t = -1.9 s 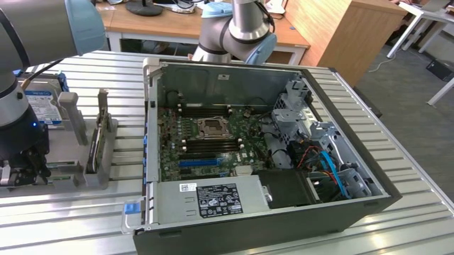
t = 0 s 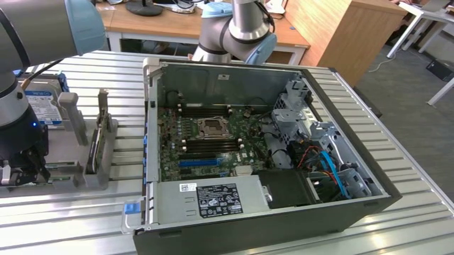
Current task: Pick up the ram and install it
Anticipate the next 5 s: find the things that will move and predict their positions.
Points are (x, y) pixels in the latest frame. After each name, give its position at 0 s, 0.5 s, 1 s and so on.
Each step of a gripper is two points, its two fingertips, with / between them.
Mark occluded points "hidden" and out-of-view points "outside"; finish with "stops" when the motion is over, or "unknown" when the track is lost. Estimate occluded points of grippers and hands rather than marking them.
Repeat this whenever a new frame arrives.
green RAM stick: (34, 182) (34, 182) (34, 182) (34, 182) (34, 182) (34, 182) (34, 182) (34, 182) (33, 180) (30, 176) (28, 173)
black two-finger gripper: (47, 181)/(48, 178) (47, 181)/(48, 178) (47, 181)/(48, 178) (47, 181)/(48, 178) (47, 181)/(48, 178) (47, 181)/(48, 178) (47, 181)/(48, 178) (46, 180)/(48, 177) (44, 178)/(46, 175) (42, 174)/(43, 171) (39, 170)/(40, 167)

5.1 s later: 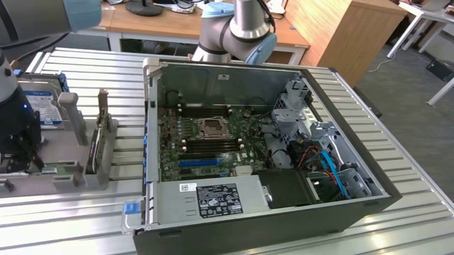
green RAM stick: (28, 172) (25, 168) (23, 163) (21, 159) (19, 155) (17, 150) (15, 145) (13, 140) (11, 135) (10, 130) (9, 125)
black two-finger gripper: (38, 169)/(40, 166) (35, 165)/(37, 162) (32, 161)/(33, 158) (29, 157)/(30, 154) (25, 153)/(27, 150) (22, 148)/(23, 145) (18, 143)/(20, 140) (14, 138)/(16, 135) (11, 133)/(12, 130) (7, 128)/(9, 125) (4, 122)/(6, 120)

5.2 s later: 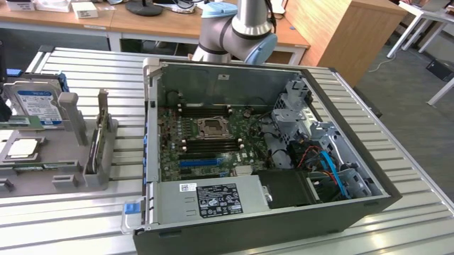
green RAM stick: (8, 123) (8, 118) (7, 113) (7, 107) (6, 102) (6, 100) (6, 99) (9, 99) (17, 99) (28, 99) (41, 100)
black two-finger gripper: (3, 120)/(4, 118) outside outside outside outside outside outside (8, 97)/(9, 94) (19, 97)/(20, 94) (37, 97)/(38, 94) (53, 98)/(54, 94)

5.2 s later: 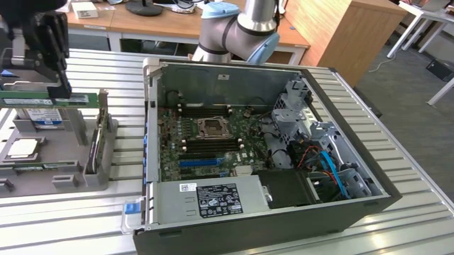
green RAM stick: (46, 100) (61, 100) (76, 100) (92, 100) (106, 101) (120, 101) (138, 101) (154, 102) (170, 102) (184, 102) (196, 102)
black two-finger gripper: (60, 98)/(61, 94) (76, 98)/(77, 94) (92, 98)/(93, 95) (108, 98)/(109, 95) (123, 98)/(124, 95) (137, 98)/(138, 95) (155, 99)/(156, 95) (171, 99)/(172, 96) (187, 99)/(187, 96) (200, 99)/(201, 96) (212, 100)/(213, 96)

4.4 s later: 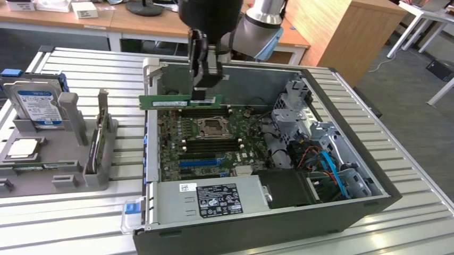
green RAM stick: (182, 102) (194, 102) (206, 102) (219, 103) (224, 103) (230, 103) (236, 103) (238, 101) (236, 99) (235, 97) (234, 95)
black two-finger gripper: (198, 99)/(199, 96) (210, 100)/(210, 96) (223, 100)/(223, 97) (236, 100)/(236, 97) (241, 100)/(241, 97) (246, 100)/(246, 97) (252, 100)/(252, 97) (253, 99)/(253, 96) (252, 97)/(252, 94) (251, 95)/(251, 92) (249, 93)/(249, 89)

